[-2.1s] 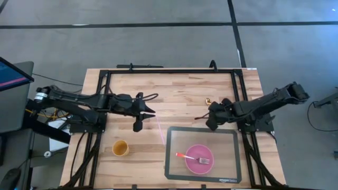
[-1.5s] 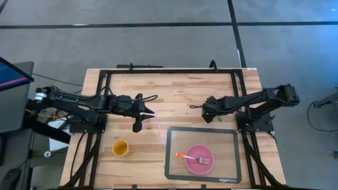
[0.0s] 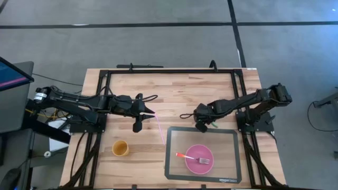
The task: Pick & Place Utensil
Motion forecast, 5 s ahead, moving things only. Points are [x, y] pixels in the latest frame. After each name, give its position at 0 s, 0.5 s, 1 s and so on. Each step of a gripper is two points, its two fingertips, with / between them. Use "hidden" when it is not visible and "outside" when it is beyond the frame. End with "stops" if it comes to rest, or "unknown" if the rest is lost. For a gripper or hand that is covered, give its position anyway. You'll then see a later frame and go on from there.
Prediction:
gold spoon with green handle: [208, 118] [208, 135] [210, 155] [213, 161] [211, 162] [208, 161] [206, 160] stops
robot's right gripper: [205, 119]/[205, 119] [204, 136]/[204, 136] [209, 154]/[209, 154] [209, 158]/[209, 158] [209, 162]/[209, 162] [203, 158]/[203, 158] [202, 159]/[202, 159] [201, 159]/[202, 158] [200, 158]/[201, 157] [199, 157]/[200, 156] [193, 161]/[194, 160]

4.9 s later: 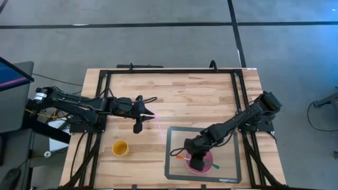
robot's left gripper: [154, 115]/[154, 117] [155, 115]/[155, 117] [156, 117]/[156, 120] [156, 115]/[156, 117] [159, 115]/[160, 118] [155, 128]/[155, 131] [141, 139]/[141, 141] [134, 147]/[135, 149] [129, 151]/[130, 154] [126, 151]/[128, 154] [124, 150]/[125, 152]
robot's right gripper: [193, 161]/[194, 160] [191, 159]/[191, 158] [190, 136]/[190, 136] [191, 121]/[191, 121] [190, 111]/[190, 110] stops

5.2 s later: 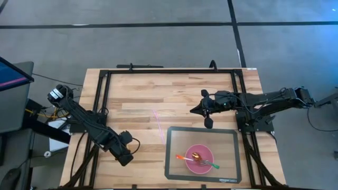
yellow cup: hidden [141, 157] [155, 144] [168, 131] [171, 134] stops
robot's left gripper: [124, 152]/[125, 152] [138, 157]/[138, 157] [150, 147]/[150, 148] [162, 134]/[162, 134] [165, 138]/[165, 138] [166, 137]/[166, 138] [167, 135]/[167, 136] [168, 136]/[168, 136] [169, 138]/[169, 139] [171, 138]/[170, 139] [174, 137]/[172, 140]
robot's right gripper: [190, 112]/[190, 112] [190, 112]/[190, 112] [190, 112]/[190, 111] [190, 112]/[190, 111] [190, 112]/[190, 111] [190, 112]/[190, 112] [186, 126]/[186, 126] [182, 139]/[182, 139] [181, 136]/[181, 136] stops

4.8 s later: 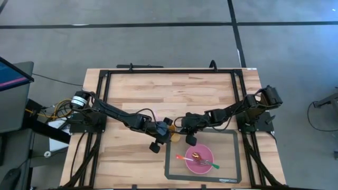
robot's left gripper: [173, 138]/[171, 141] [174, 136]/[173, 140] [174, 140]/[172, 144] [172, 137]/[171, 141] [160, 121]/[160, 125] [151, 104]/[153, 106] [149, 103]/[151, 105] [151, 107]/[153, 108] [151, 106]/[153, 108] stops
robot's right gripper: [179, 134]/[179, 134] [180, 134]/[180, 134] [182, 131]/[182, 131] [183, 127]/[183, 127] [183, 116]/[183, 116] [184, 115]/[185, 112] [184, 112]/[185, 107] stops

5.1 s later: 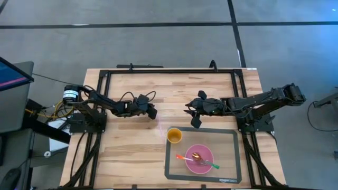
pink straw: [160, 126] [161, 126] [161, 126] [158, 128] [160, 124] [161, 118] [165, 123] [161, 130] [165, 131] [167, 124] [164, 122]
robot's left gripper: [153, 105]/[155, 106] [152, 103]/[155, 105] [154, 104]/[156, 105] [158, 104]/[158, 104] [159, 106]/[159, 106] [158, 109]/[158, 109] [154, 116]/[154, 116] [152, 121]/[152, 121] [154, 118]/[154, 118] [155, 116]/[155, 116] [152, 114]/[152, 114]

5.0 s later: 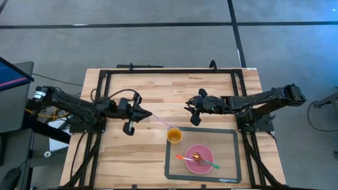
pink straw: [164, 122] [163, 124] [161, 128] [166, 133] [172, 114] [173, 103] [173, 103] [173, 103] [174, 106] [175, 108] [176, 109]
robot's left gripper: [152, 114]/[152, 114] [150, 116]/[150, 116] [151, 118]/[151, 118] [161, 125]/[161, 126] [163, 124]/[162, 127] [163, 121]/[163, 124] stops
robot's right gripper: [184, 108]/[185, 104] [184, 108]/[185, 104] [184, 108]/[185, 104] [184, 108]/[185, 104] [184, 108]/[185, 104] [180, 102]/[182, 99] [175, 98]/[178, 96] [172, 102]/[175, 101] [171, 103]/[173, 102] [172, 102]/[175, 101] [176, 101]/[179, 101]

